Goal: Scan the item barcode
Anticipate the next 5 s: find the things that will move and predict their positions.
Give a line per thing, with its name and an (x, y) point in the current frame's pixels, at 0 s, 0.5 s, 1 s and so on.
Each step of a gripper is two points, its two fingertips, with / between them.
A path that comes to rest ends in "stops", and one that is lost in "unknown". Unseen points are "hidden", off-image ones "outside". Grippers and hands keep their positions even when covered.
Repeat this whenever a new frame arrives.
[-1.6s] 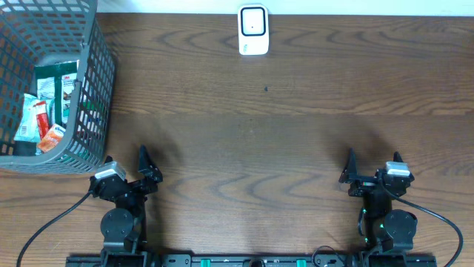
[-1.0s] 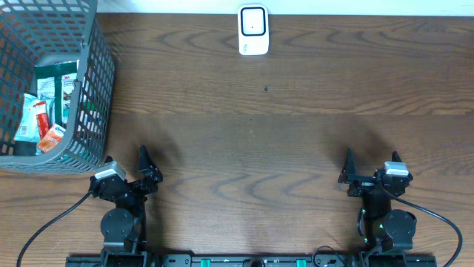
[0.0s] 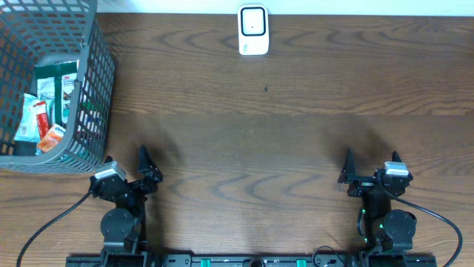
robot's left gripper: (112, 157)/(143, 147) (112, 157)/(143, 147) (112, 157)/(143, 147) (112, 157)/(143, 147) (112, 157)/(143, 147) (112, 157)/(143, 147) (112, 157)/(143, 147) (116, 156)/(147, 147) (121, 166)/(156, 160) (108, 141)/(149, 129) (135, 106)/(137, 106)

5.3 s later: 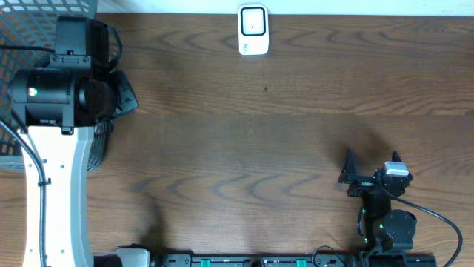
slim white box: hidden hidden hidden hidden hidden hidden hidden hidden hidden (72, 43) (188, 85)
robot's left gripper: (101, 106)/(120, 99) (45, 86)/(77, 69) (10, 71)/(40, 49) (26, 71)/(52, 55) (59, 70)/(82, 60) (70, 75)/(92, 67) (77, 76)/(89, 72) (82, 76)/(87, 74) (43, 41)/(50, 39) (32, 17)/(42, 14) (198, 75)/(206, 75)

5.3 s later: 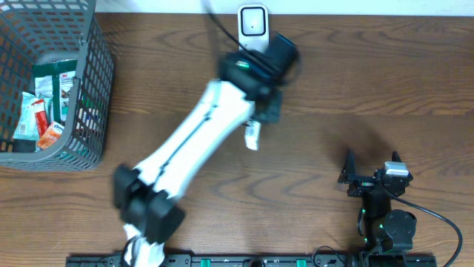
slim white box: (256, 125) (273, 128) (290, 131) (289, 136) stops
jar with green lid: (87, 115) (87, 115) (87, 115) (87, 115) (87, 115) (87, 115) (87, 115) (88, 118) (88, 122) (88, 126) (88, 127)
orange tissue pack: (50, 136) (50, 136) (50, 136) (50, 136) (50, 136) hidden (50, 136) (50, 138) (51, 142) (51, 146) (51, 147)
robot's left gripper: (253, 112)/(261, 114) (279, 128)/(286, 129) (288, 125)/(295, 126) (285, 129)/(296, 131) (279, 128)/(302, 132) (222, 57)/(254, 58) outside/(25, 57) (28, 128)/(65, 105) (9, 155)/(43, 123) outside/(14, 129) (6, 129)/(43, 102)

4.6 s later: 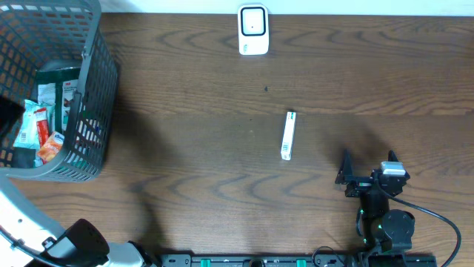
robot's left gripper: outside/(16, 116) (11, 130)/(48, 104) (51, 126)/(85, 110) (72, 136)/(102, 122) (75, 133)/(100, 120) (68, 130)/(97, 113) (60, 123)/(91, 105) (45, 127)/(77, 106) (66, 138)/(89, 122) (71, 140)/(93, 125) (75, 145)/(95, 131)

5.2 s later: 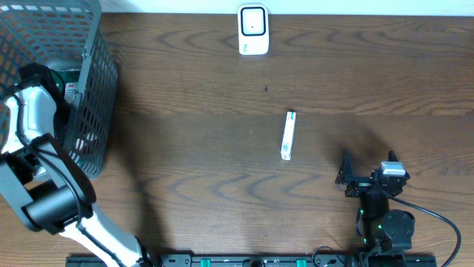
jar with green lid: (83, 132) hidden (61, 100) (215, 113) (245, 129) (255, 134) stops
robot's left gripper: (74, 144)/(94, 130) outside/(18, 67) (63, 102)/(95, 88) (203, 114)/(229, 114) (236, 130)/(258, 132) (244, 135)/(266, 137) (239, 134)/(270, 136) (237, 130)/(269, 133) (237, 133)/(269, 135) (175, 71)/(216, 70) (16, 79)/(56, 53)

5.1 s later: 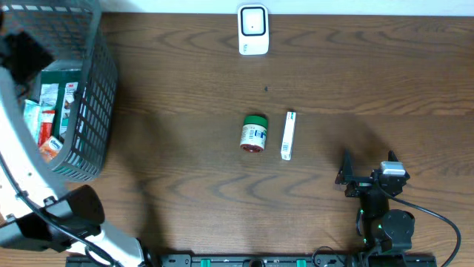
orange tissue pack: (47, 152) (47, 152) (47, 152) (47, 152) (49, 152) (50, 152) (52, 150) (51, 139) (53, 140) (51, 144) (51, 145)
robot's left gripper: (3, 91)/(41, 61) (16, 123)/(48, 97) (33, 152)/(60, 125) (26, 164)/(50, 134) (27, 163)/(55, 136) (42, 161)/(62, 142) (51, 149)/(60, 141) (34, 139)/(58, 117) (27, 133)/(58, 116) (39, 136)/(75, 127) (39, 138)/(75, 133)

